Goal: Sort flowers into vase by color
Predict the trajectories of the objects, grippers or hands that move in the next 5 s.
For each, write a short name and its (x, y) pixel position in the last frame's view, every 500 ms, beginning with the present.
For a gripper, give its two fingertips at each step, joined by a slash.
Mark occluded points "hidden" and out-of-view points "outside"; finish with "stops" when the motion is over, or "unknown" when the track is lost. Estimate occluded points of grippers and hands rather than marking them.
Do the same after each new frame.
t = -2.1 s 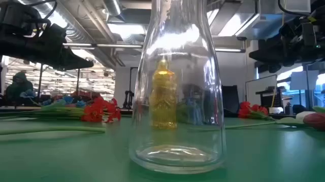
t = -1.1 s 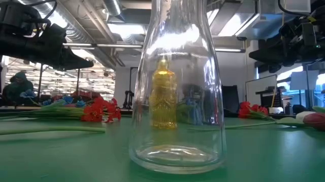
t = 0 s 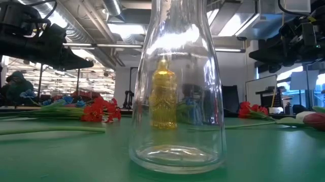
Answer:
robot's left gripper: (92, 64)/(92, 64) (92, 64)/(92, 64) (92, 64)/(92, 64) (92, 64)/(92, 64) (92, 64)/(92, 64) (92, 60)/(92, 60) (95, 63)/(95, 63) (102, 52)/(102, 52) (90, 45)/(90, 45) (65, 78)/(64, 74) (44, 103)/(41, 105)

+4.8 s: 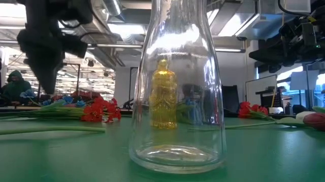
red flower bunch: (79, 112) (79, 112) (79, 112) (100, 76) (121, 39) (142, 10) (158, 10) (168, 13) (172, 21) (174, 24) (177, 26)
robot's left gripper: (51, 95)/(48, 95) (42, 109)/(38, 112) (41, 122)/(38, 125) (52, 115)/(52, 115) (103, 59)/(103, 59) outside outside (171, 2)/(171, 1) (168, 13)/(169, 1) (146, 23)/(148, 11) (72, 58)/(80, 54)

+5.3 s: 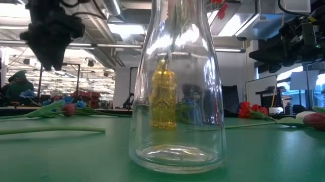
dark red tulip: (45, 111) (45, 111) (45, 111) (60, 100) (114, 52) (133, 20) (148, 6) (158, 6) (163, 9) (159, 17) (154, 25)
robot's left gripper: (50, 71)/(58, 71) (28, 100)/(37, 102) (29, 118)/(39, 119) (50, 113)/(51, 113) (135, 40)/(135, 40) outside outside outside outside (158, 16)/(160, 8) (135, 8)/outside

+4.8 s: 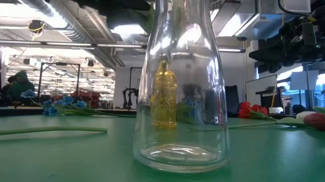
red flower bunch: (258, 113) (258, 113) (258, 113) (258, 113) (258, 113) (258, 113) (258, 113) (257, 113) (254, 112) (247, 106) (235, 48)
robot's left gripper: (148, 18)/(149, 8) (117, 13)/(119, 1) (118, 32)/(122, 25) (127, 37)/(130, 29) (131, 21)/(133, 12) (127, 37)/(130, 27) (127, 29)/(126, 17) (124, 35)/(123, 25) (123, 38)/(123, 28) (123, 38)/(123, 29) (127, 30)/(128, 20)
robot's right gripper: (249, 55)/(249, 55) (249, 55)/(249, 55) (249, 40)/(249, 41) (254, 23)/(253, 23) (250, 55)/(250, 55) (263, 87)/(266, 87) (261, 105)/(273, 103) (249, 114)/(260, 114) (254, 115)/(259, 115) (258, 112)/(258, 112) (231, 56)/(231, 56)

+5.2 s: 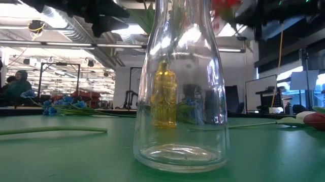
robot's left gripper: (129, 26)/(129, 16) (130, 20)/(131, 9) (130, 19)/(131, 8) outside outside outside outside outside outside outside outside
robot's right gripper: (229, 18)/(229, 18) outside outside outside outside outside outside outside outside outside outside/(243, 7)

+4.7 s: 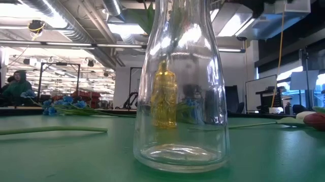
red flower bunch: hidden (137, 4) (145, 6) (159, 12) (162, 20) (161, 21) (154, 21) (149, 22) stops
robot's left gripper: outside outside outside outside (163, 13)/(163, 12) (161, 18)/(162, 9) (144, 13)/outside (109, 37)/(108, 25) (103, 68)/(110, 65) (124, 79)/(129, 76) (138, 99)/(143, 97)
robot's right gripper: outside outside/(245, 12) (249, 3)/(245, 14) (248, 6)/(244, 17) (247, 8)/(244, 19) stops

